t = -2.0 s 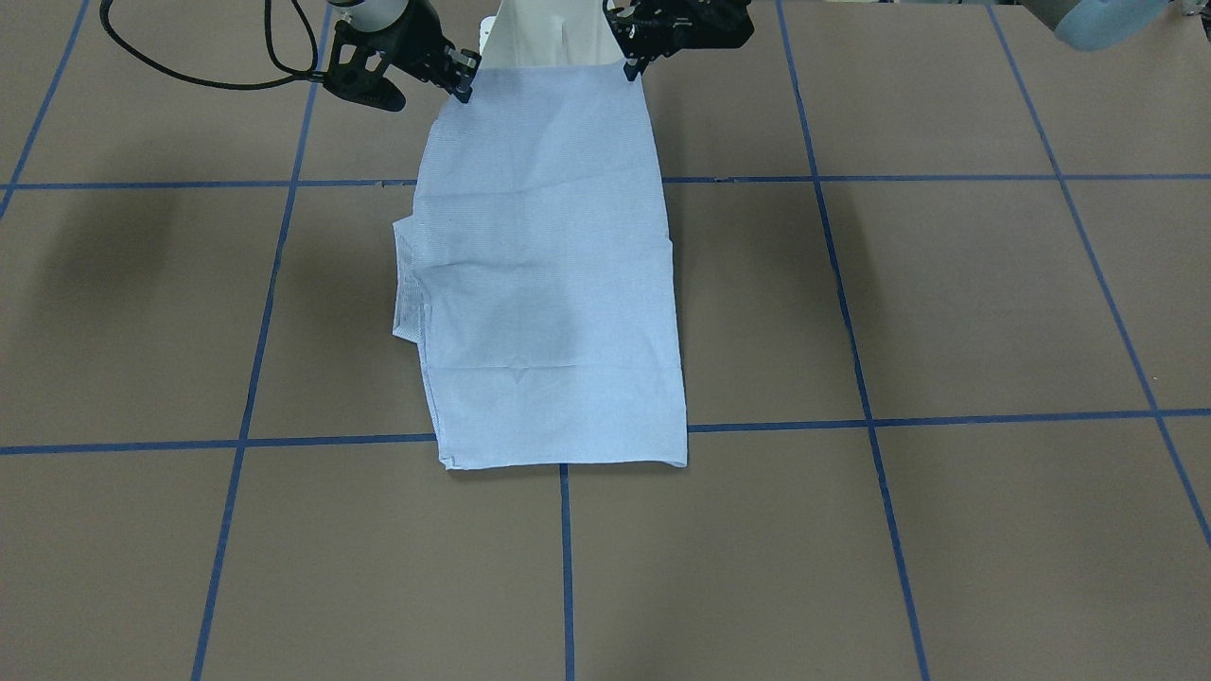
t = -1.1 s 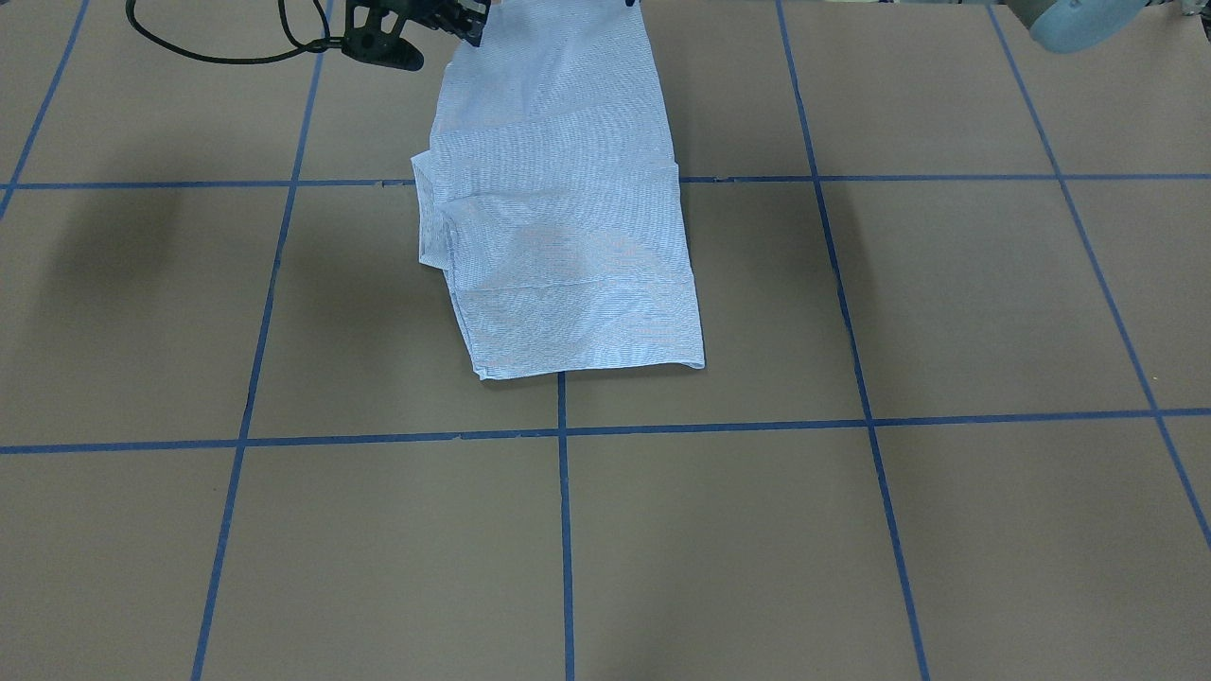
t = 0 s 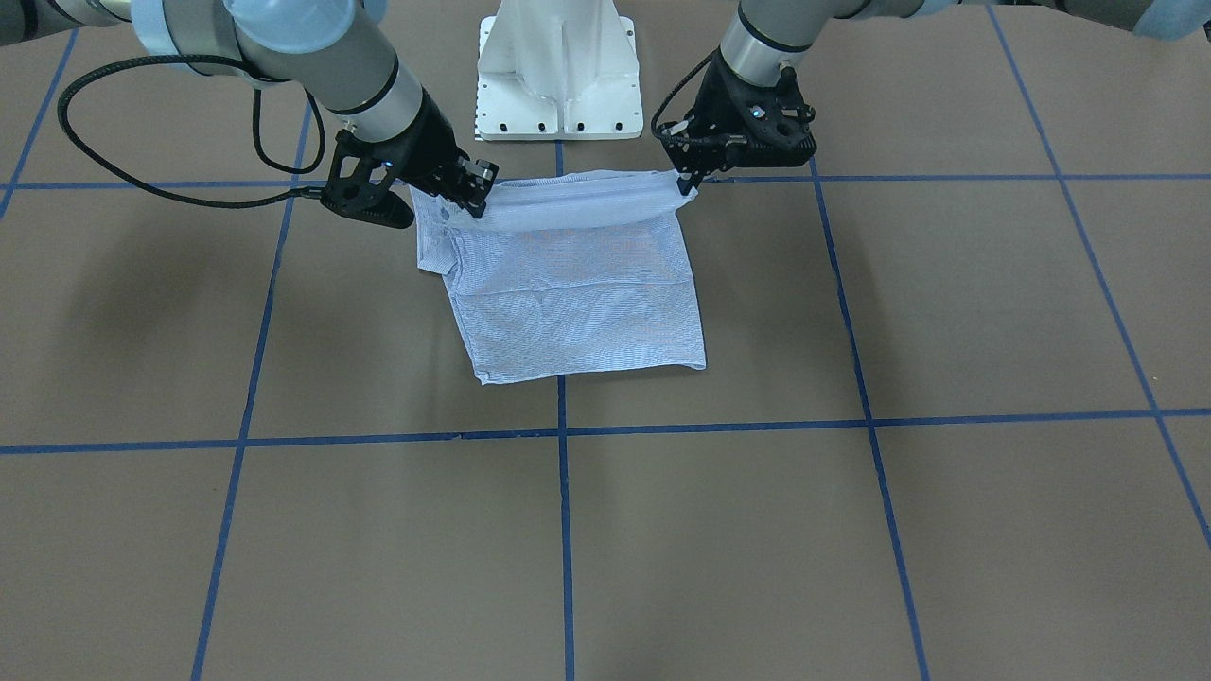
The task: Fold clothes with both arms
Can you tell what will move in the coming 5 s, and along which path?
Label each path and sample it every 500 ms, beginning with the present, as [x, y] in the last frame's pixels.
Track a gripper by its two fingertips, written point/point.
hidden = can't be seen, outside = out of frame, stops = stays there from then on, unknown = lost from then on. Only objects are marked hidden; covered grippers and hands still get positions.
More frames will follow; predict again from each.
light blue striped shirt: [570, 270] [573, 281] [577, 290] [580, 297] [584, 302] [585, 305] stops
robot's left gripper: [684, 193]/[684, 193] [699, 257]/[698, 257] [710, 286]/[710, 286] [717, 295]/[717, 295] [719, 295]/[714, 296] [761, 301]/[712, 310] [776, 301]/[715, 312] [800, 312]/[736, 318] [861, 333]/[794, 338] [884, 344]/[817, 351] [933, 363]/[862, 369]
robot's right gripper: [480, 213]/[478, 213] [497, 281]/[495, 281] [501, 327]/[499, 327] [516, 356]/[514, 356] [523, 360]/[513, 358] [550, 359]/[497, 350] [566, 350]/[499, 342] [592, 333]/[526, 335] [624, 355]/[558, 363] [626, 409]/[559, 422] [611, 443]/[537, 457]

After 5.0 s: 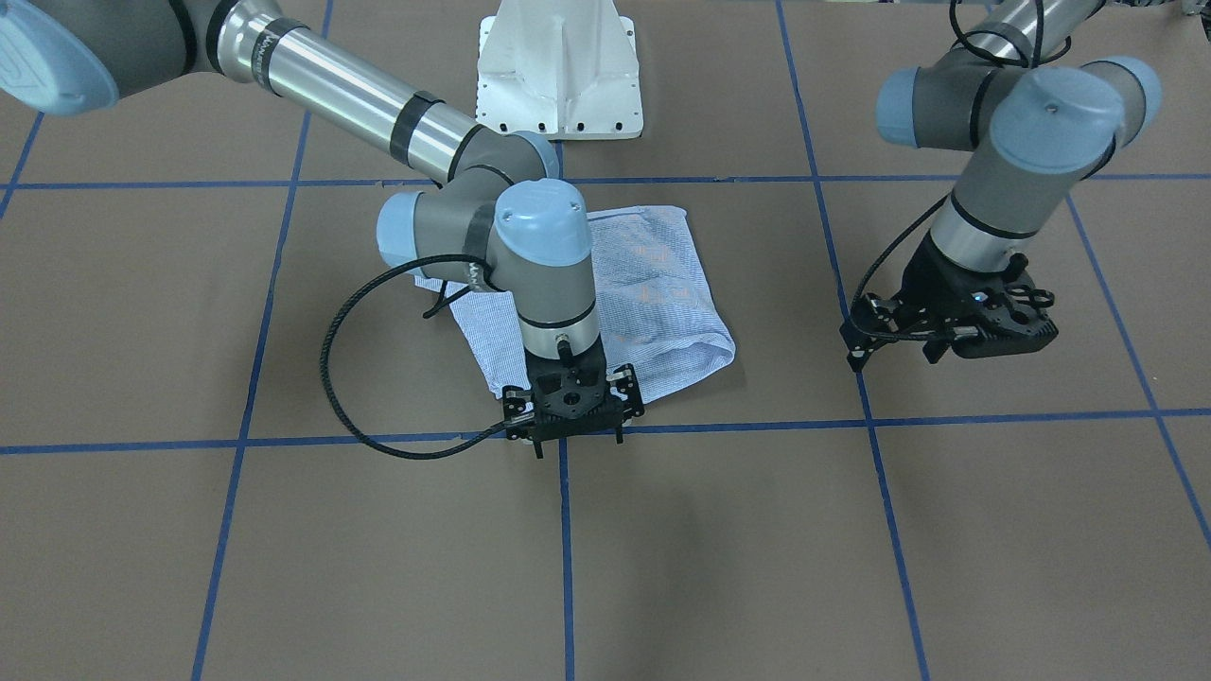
robot's left gripper: [925, 360]/[855, 367] [1073, 401]/[990, 399] outside/[1153, 382] outside outside outside outside outside stops
robot's right gripper: [616, 440]/[543, 454] [462, 476]/[371, 488] [135, 476]/[23, 500] outside outside outside outside outside outside outside outside

